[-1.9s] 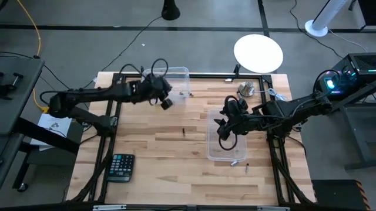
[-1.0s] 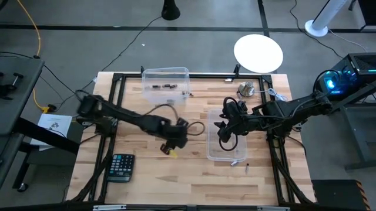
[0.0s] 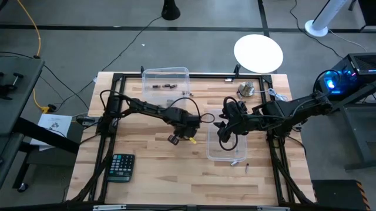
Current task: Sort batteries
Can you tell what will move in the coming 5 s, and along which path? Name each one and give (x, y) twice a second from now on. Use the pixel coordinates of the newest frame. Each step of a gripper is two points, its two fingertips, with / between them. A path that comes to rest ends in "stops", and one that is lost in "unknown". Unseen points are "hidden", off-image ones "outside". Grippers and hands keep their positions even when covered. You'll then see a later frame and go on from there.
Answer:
clear bin with dark batteries: (166, 86) (166, 86) (166, 86) (166, 86) (166, 86) (166, 86) (165, 87) (158, 92) (152, 97) stops
dark battery: hidden hidden hidden (161, 90) (161, 90) (161, 91) (160, 92) (155, 98) (150, 104) hidden hidden
robot's left gripper: (183, 132)/(181, 135) (176, 112)/(176, 113) (162, 82)/(165, 86) (154, 76)/(158, 82) (140, 71)/(145, 75) (148, 67)/(152, 71) (148, 63)/(153, 68) (150, 65)/(154, 70) stops
robot's right gripper: (215, 124)/(220, 117) (215, 123)/(220, 116) (212, 121)/(217, 114) (210, 91)/(215, 89) (205, 71)/(208, 70) (191, 67)/(193, 67) (190, 65)/(192, 66) (178, 82)/(180, 82) (190, 87)/(193, 86) (191, 94)/(193, 92) (193, 97)/(195, 95)

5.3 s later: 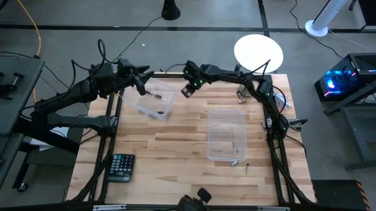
clear bin with dark batteries: (150, 98) (149, 100) (147, 101) (146, 103) (144, 105) stops
dark battery: hidden hidden hidden hidden (172, 117) (172, 117) (172, 118) (172, 118) hidden hidden (156, 100)
robot's left gripper: (149, 67)/(153, 71) (149, 67)/(153, 71) (149, 68)/(153, 72) (149, 70)/(153, 74) (133, 62)/(138, 67) (120, 62)/(124, 67) (119, 62)/(124, 67) (120, 62)/(124, 66) (119, 62)/(124, 66) (119, 61)/(124, 66) (122, 63)/(127, 67)
robot's right gripper: (188, 89)/(190, 88) (190, 92)/(191, 90) (184, 98)/(185, 96) (178, 109)/(179, 107) (181, 115)/(182, 112) (178, 115)/(179, 112) (184, 114)/(186, 111) (169, 118)/(171, 115) (172, 118)/(173, 115) (174, 97)/(174, 97) (158, 103)/(158, 102)

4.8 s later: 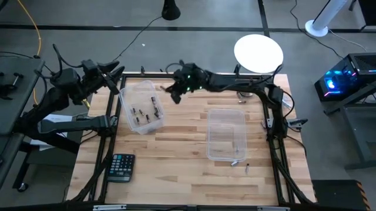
clear plastic bin: (227, 135) (227, 135) (227, 135) (227, 135) (211, 133) (207, 132) stops
dark battery: (163, 88) (153, 109) (156, 114) stops
silver battery: hidden (229, 80) (229, 80) (229, 80) (229, 80) (229, 80) hidden (229, 82) (231, 86) (233, 91) (229, 97)
robot's left gripper: (120, 62)/(125, 67) (133, 69)/(137, 74) (161, 87)/(163, 93) (195, 101)/(194, 106) (177, 73)/(178, 79) (161, 68)/(162, 73) (158, 67)/(160, 73) (154, 61)/(157, 65) stops
robot's right gripper: (166, 92)/(166, 92) (155, 104)/(158, 100) (207, 103)/(212, 98) (252, 126)/(258, 125) (226, 125)/(230, 124) (228, 86)/(232, 86) (227, 76)/(231, 77) (228, 77)/(232, 77) (228, 81)/(232, 81) (227, 82)/(231, 81) (229, 76)/(233, 76)

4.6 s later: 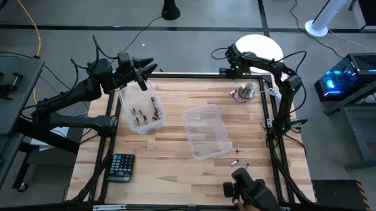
silver battery: (233, 92) (227, 98) (221, 104) (217, 107) (212, 109) stops
silver battery: hidden hidden hidden hidden hidden hidden (203, 88) (204, 96) (204, 101) (205, 99) hidden
robot's right gripper: (228, 78)/(232, 78) (228, 77)/(232, 77) (228, 80)/(232, 80) (230, 83)/(234, 83) (231, 81)/(234, 81) (220, 85)/(223, 85) (212, 82)/(215, 82) (204, 90)/(206, 88) (205, 103)/(205, 99) (206, 103)/(206, 103) (215, 86)/(215, 86)

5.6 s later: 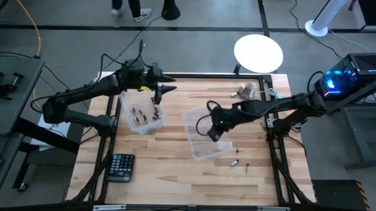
clear plastic bin: (207, 132) (207, 132) (204, 132) (201, 132) (199, 132) (198, 133) stops
silver battery: hidden (214, 142) (215, 142) (208, 143) (203, 144) stops
robot's left gripper: (175, 81)/(176, 87) (182, 93)/(182, 99) (184, 102)/(184, 107) (182, 99)/(182, 104) (172, 88)/(173, 94) (169, 85)/(170, 90) stops
robot's right gripper: (212, 131)/(214, 129) (227, 130)/(230, 128) (235, 140)/(235, 140) (225, 129)/(225, 128) (218, 106)/(224, 104) (215, 108)/(219, 108) (206, 111)/(211, 109) (218, 114)/(221, 113) (227, 105)/(227, 105) (217, 100)/(221, 98) (214, 103)/(218, 99)

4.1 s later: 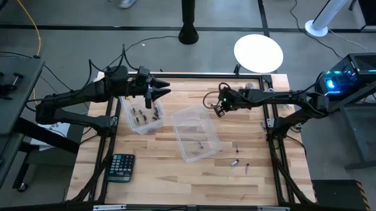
silver battery: (213, 105) hidden hidden hidden hidden (200, 130) stops
robot's left gripper: (169, 85)/(170, 90) (169, 86)/(170, 91) (169, 84)/(170, 89) (168, 82)/(170, 87) (167, 78)/(169, 83) (167, 77)/(170, 82) (168, 77)/(170, 82) (168, 78)/(170, 84) (167, 81)/(169, 87) (168, 76)/(170, 82) (178, 77)/(180, 81)
robot's right gripper: (223, 105)/(223, 104) (216, 101)/(220, 98) (214, 104)/(218, 100) (220, 94)/(220, 93) (205, 119)/(205, 118) (208, 98)/(213, 94) (231, 88)/(236, 90) (233, 93)/(238, 96) (233, 97)/(235, 98) (218, 91)/(218, 91) (202, 127)/(204, 126)

